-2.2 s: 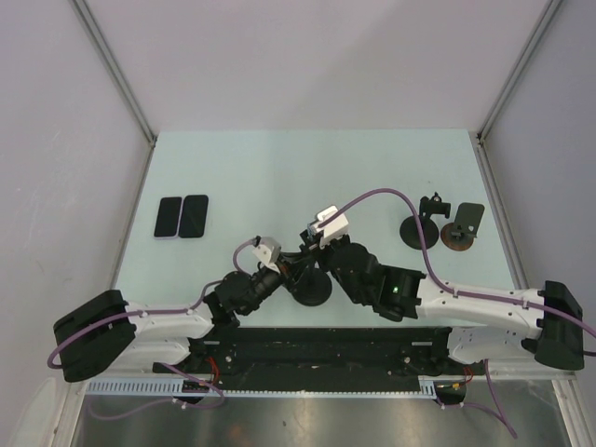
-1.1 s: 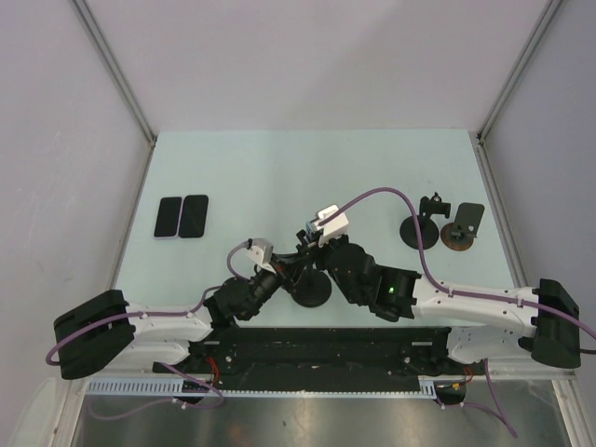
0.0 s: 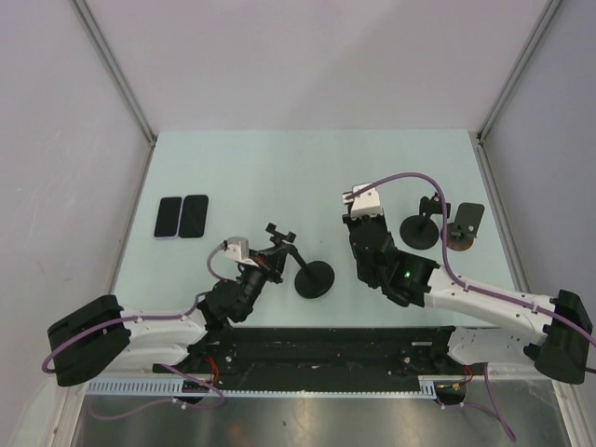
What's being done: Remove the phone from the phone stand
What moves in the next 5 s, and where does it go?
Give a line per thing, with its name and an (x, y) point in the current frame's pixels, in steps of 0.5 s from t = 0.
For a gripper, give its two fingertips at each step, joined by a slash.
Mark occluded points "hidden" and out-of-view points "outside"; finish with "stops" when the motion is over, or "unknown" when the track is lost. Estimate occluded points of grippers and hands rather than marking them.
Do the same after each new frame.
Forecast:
light blue phone: hidden (371, 219) (371, 220) (372, 222) (375, 220) (377, 218) (375, 216) (370, 210) (362, 203) (354, 195) (297, 165)
black round-base phone stand: (306, 265) (313, 256) stops
robot's left gripper: (287, 244)/(287, 244) (308, 236)/(308, 236) (313, 228)/(318, 231) (294, 225)/(319, 241) (284, 223)/(315, 244) (332, 214)/(362, 244) (355, 213)/(381, 243) (358, 212)/(376, 228) (364, 220)/(365, 221) (350, 207)/(352, 208) (282, 164)/(284, 165)
robot's right gripper: (365, 205)/(369, 205) (367, 209)/(371, 208) (374, 209)/(377, 208) (372, 211)/(375, 209) (377, 207)/(380, 206) (384, 202)/(388, 202) (383, 202)/(386, 202) (379, 203)/(382, 203) (374, 198)/(391, 201) (379, 195)/(409, 192) (381, 199)/(414, 192)

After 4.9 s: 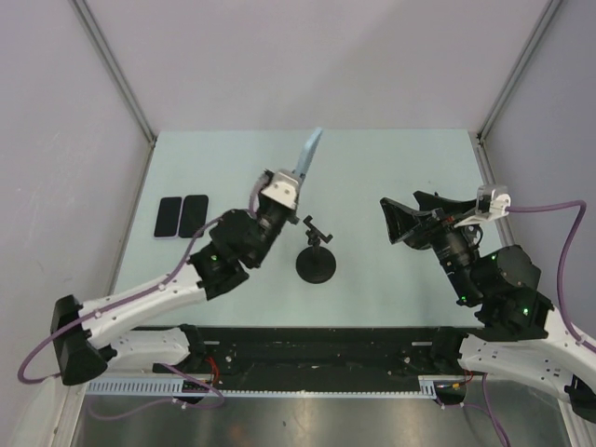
light blue phone: (306, 159) (270, 182) (233, 205) (223, 210) (222, 211) stops
robot's left gripper: (301, 172)/(302, 173) (234, 172)/(236, 172) (228, 215)/(229, 214) (225, 212)/(226, 212) (217, 220)/(227, 214) (205, 214)/(228, 206) (219, 209)/(247, 208) (211, 217)/(240, 219) (202, 217)/(231, 219) (201, 218)/(230, 221) (202, 206)/(232, 207)
robot's right gripper: (382, 198)/(414, 191) (373, 204)/(408, 194) (358, 223)/(392, 212) (355, 230)/(387, 218) (355, 230)/(387, 218) (356, 230)/(388, 218) (356, 230)/(388, 218) (355, 230)/(387, 218) (355, 231)/(386, 218) (347, 238)/(375, 222) (325, 254)/(346, 232)

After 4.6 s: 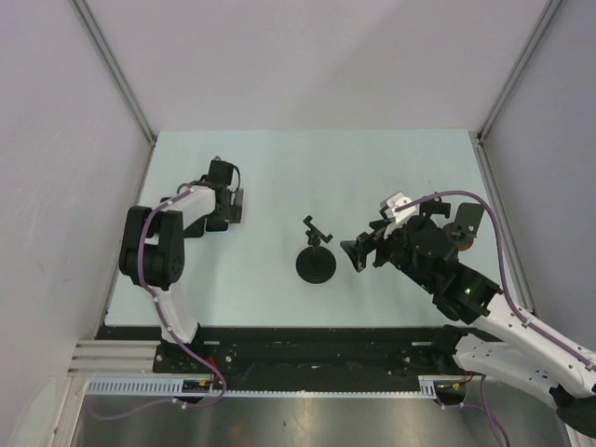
black round-base phone stand: (316, 253) (317, 254) (317, 255) (318, 257) (317, 259) (316, 261) (348, 228) (375, 212) (382, 216) stops
robot's left gripper: (201, 218)/(230, 221) (202, 200)/(233, 200) (204, 200)/(237, 203) (199, 202)/(232, 205) (198, 202)/(232, 205) (198, 202)/(232, 205) (197, 203)/(231, 206) (196, 202)/(230, 205) (196, 202)/(230, 205) (196, 202)/(230, 205) (188, 203)/(223, 205)
robot's right gripper: (342, 242)/(369, 223) (321, 256)/(341, 233) (311, 255)/(326, 231) (312, 263)/(320, 246) (312, 264)/(318, 253) (314, 258)/(314, 258) (346, 222)/(346, 222) (381, 199)/(382, 199) (383, 203)/(383, 203) (378, 200)/(383, 200) (377, 183)/(408, 183)

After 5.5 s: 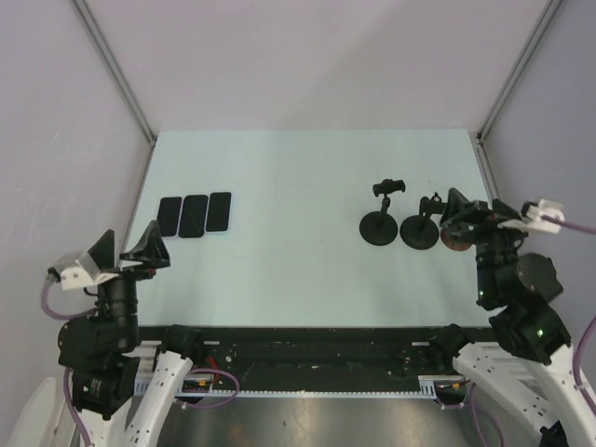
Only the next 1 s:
robot's left gripper: (113, 227)/(153, 218) (95, 241)/(135, 227) (94, 242)/(135, 226)
robot's right gripper: (452, 188)/(494, 198) (483, 218)/(521, 234) (492, 217)/(529, 236)

